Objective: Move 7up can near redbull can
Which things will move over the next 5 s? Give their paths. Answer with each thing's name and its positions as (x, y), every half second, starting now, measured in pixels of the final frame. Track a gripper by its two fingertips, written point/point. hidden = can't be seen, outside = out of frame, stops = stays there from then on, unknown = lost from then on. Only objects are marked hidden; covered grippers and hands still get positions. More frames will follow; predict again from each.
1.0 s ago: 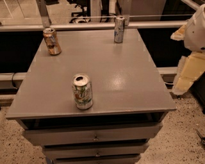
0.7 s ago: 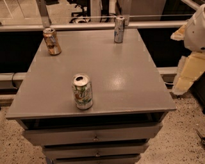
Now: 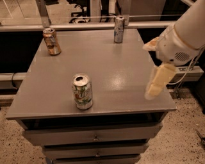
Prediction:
white and green 7up can: (82, 92) (82, 92) (82, 92) (82, 92) (82, 92) (82, 92) (93, 80) (103, 68) (103, 66) (120, 50) (137, 34)
robot gripper: (149, 97)/(144, 47) (123, 100)/(119, 55) (107, 105)/(103, 61) (94, 110)/(89, 66) (84, 116)/(79, 72) (77, 104)/(77, 76) (85, 85)/(87, 65) (95, 71)/(98, 53) (95, 70)/(98, 52) (113, 52)/(116, 37) (130, 35)/(133, 22)

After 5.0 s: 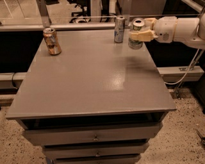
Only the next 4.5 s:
white and green 7up can: (137, 34) (137, 32) (137, 30) (136, 30) (132, 31) (131, 32) stops
robot gripper: (130, 35)/(133, 22) (130, 32)/(133, 21) (131, 30)/(133, 21) (130, 29)/(132, 21) (126, 29)/(130, 22) (124, 31)/(130, 23) (122, 34)/(132, 23) (125, 39)/(140, 21) (136, 41)/(147, 18) (151, 45)/(159, 15)

